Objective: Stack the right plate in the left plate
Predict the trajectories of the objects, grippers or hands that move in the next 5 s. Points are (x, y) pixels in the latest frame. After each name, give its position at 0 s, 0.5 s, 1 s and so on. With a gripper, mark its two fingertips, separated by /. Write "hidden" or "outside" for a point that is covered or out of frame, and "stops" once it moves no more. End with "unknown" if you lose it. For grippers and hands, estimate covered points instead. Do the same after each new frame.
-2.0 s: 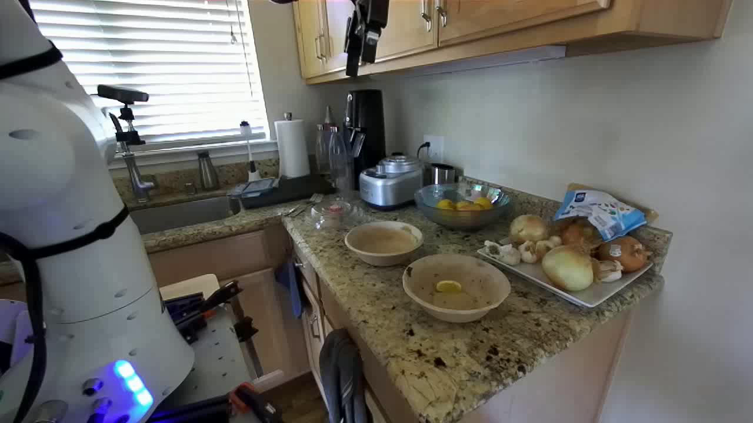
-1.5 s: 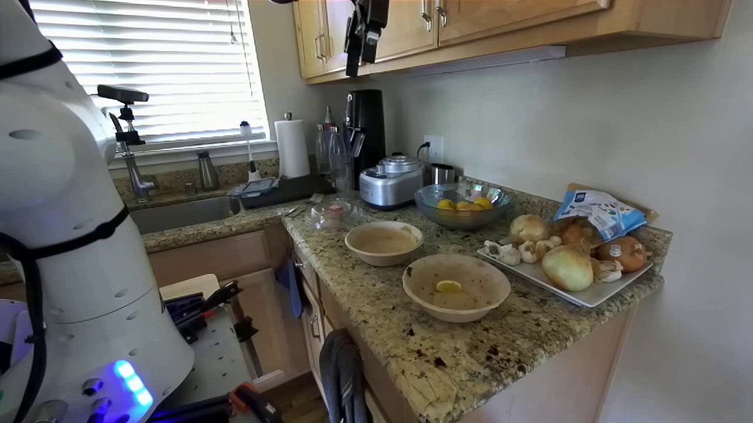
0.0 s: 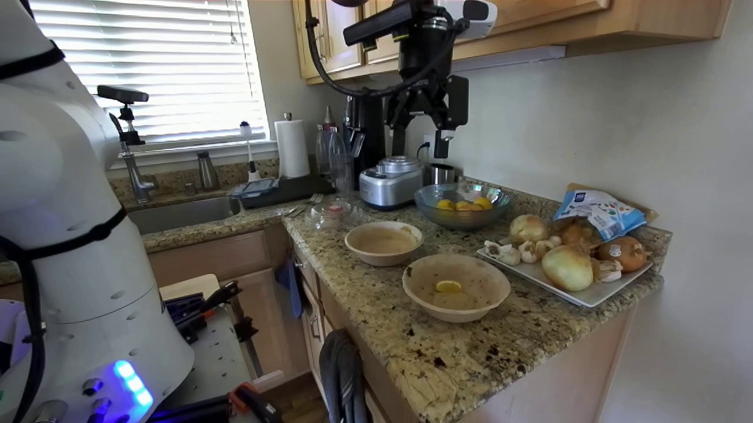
gripper: (442, 157)/(402, 154) (442, 156)/(402, 153) (470, 172)/(424, 166) (487, 234)/(439, 213) (499, 272)/(451, 248) (500, 273)/(452, 250) (497, 287)/(450, 262) (513, 305)/(467, 277) (519, 315)/(481, 291) (516, 317)/(494, 303) (508, 315)/(501, 310)

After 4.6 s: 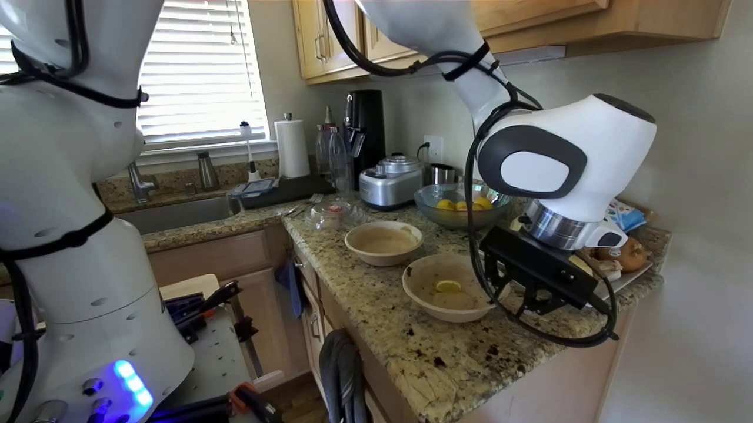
beige bowl with lemon slice: (455, 287) (447, 287) (438, 288) (416, 276) (411, 243) (416, 208) (393, 217) (373, 223) (365, 219) (371, 223) (380, 229)
gripper: (516, 318)/(495, 304) (506, 313)/(502, 311) (496, 302)/(493, 300) (461, 279)/(459, 277) (451, 249)/(449, 246) (454, 216)/(452, 213) (426, 222)/(425, 220) (401, 228)/(400, 226) (391, 223)/(389, 221) (396, 226)/(395, 224) (407, 230)/(406, 228)

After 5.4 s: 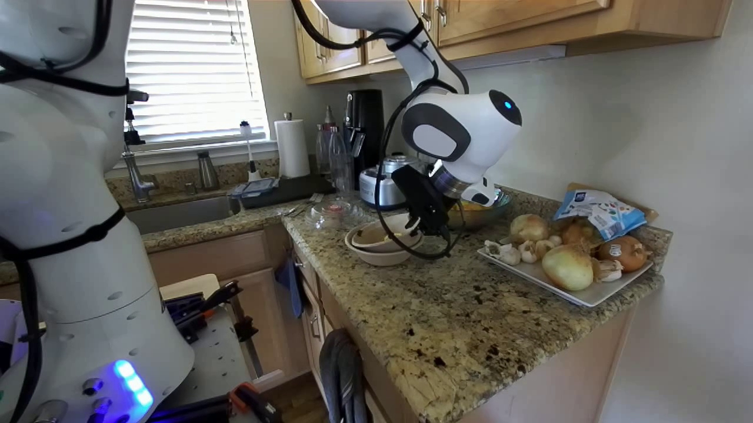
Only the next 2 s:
gripper: (413, 235)/(409, 229) (418, 243)/(404, 223) (421, 244)/(406, 224) (444, 247)/(426, 230) (477, 245)/(444, 224)

